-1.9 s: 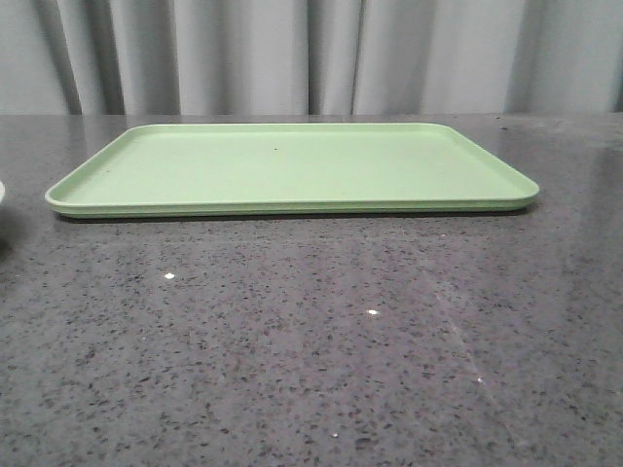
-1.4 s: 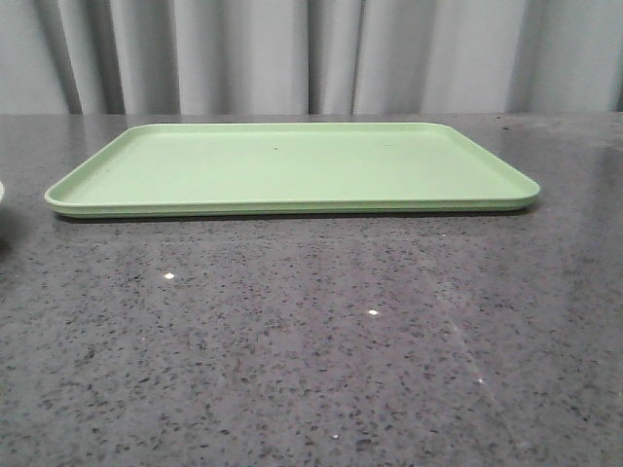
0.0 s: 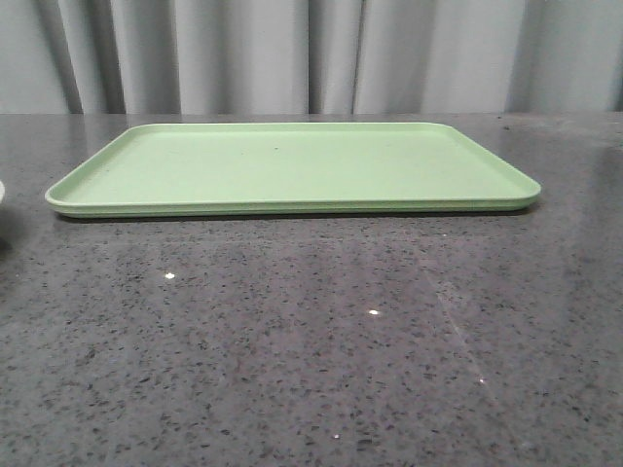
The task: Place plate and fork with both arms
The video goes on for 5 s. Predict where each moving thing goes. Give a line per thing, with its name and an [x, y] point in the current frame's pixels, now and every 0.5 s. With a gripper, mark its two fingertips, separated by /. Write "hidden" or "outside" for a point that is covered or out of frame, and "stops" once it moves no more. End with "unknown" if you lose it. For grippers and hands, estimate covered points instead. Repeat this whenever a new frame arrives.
pale pink plate: [1, 193] [1, 193] [1, 193] [1, 193] [1, 192] [0, 191] [0, 190] [6, 114] [64, 73] [201, 86] [284, 134]
yellow fork: hidden hidden hidden hidden hidden hidden hidden hidden hidden [243, 84] [316, 131]
light blue spoon: hidden hidden hidden hidden hidden hidden hidden hidden hidden [198, 85] [274, 134]
robot's left gripper: outside outside outside outside outside outside outside outside outside [96, 88]/[99, 87] [186, 143]/[189, 141]

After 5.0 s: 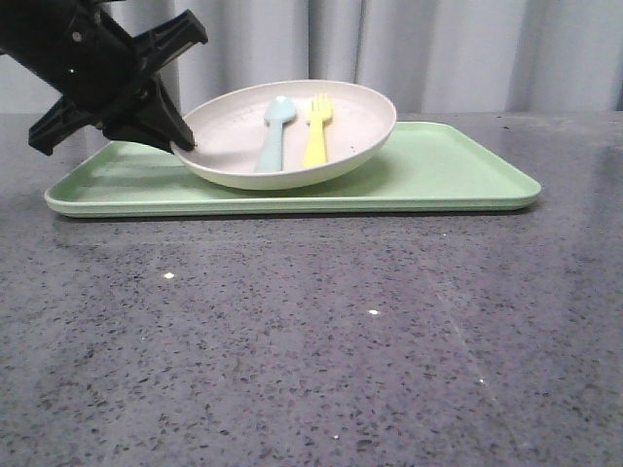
pale pink plate: [284, 134] [285, 145] [285, 151] stops
yellow fork: [316, 131] [316, 143] [316, 147] [316, 150] [316, 150] [316, 150] [316, 150] [316, 150] [321, 148] [334, 142] [375, 120]
light blue spoon: [274, 134] [274, 143] [275, 147] stops
robot's left gripper: [186, 143]/[189, 141] [183, 151]/[197, 140] [158, 113]/[180, 98] outside outside stops
robot's right gripper: outside outside outside outside outside outside [320, 70]/[377, 78] [303, 142]/[357, 145] [309, 152]/[353, 154] [326, 152]/[335, 153] [334, 102]/[343, 103]

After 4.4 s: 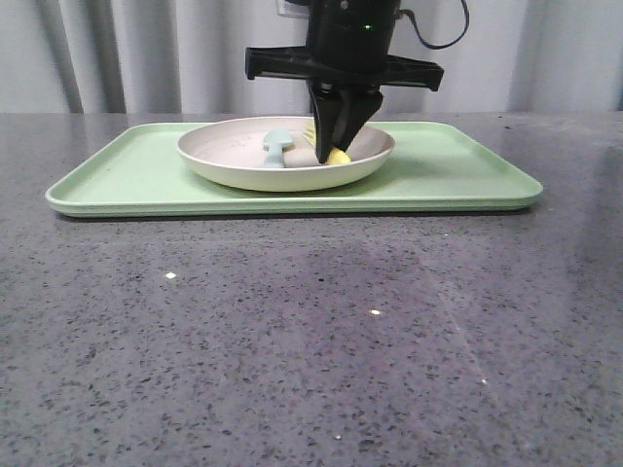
yellow fork: [326, 146] [367, 124] [407, 102] [431, 104] [428, 139] [420, 160] stops
robot's right gripper: [326, 152]/[335, 153] [325, 119]/[334, 120] [409, 73]/[418, 73] [430, 111]/[439, 111] [430, 116]/[440, 117] [423, 116]/[448, 117] [432, 56]/[457, 58] [527, 45]/[558, 50] outside outside outside

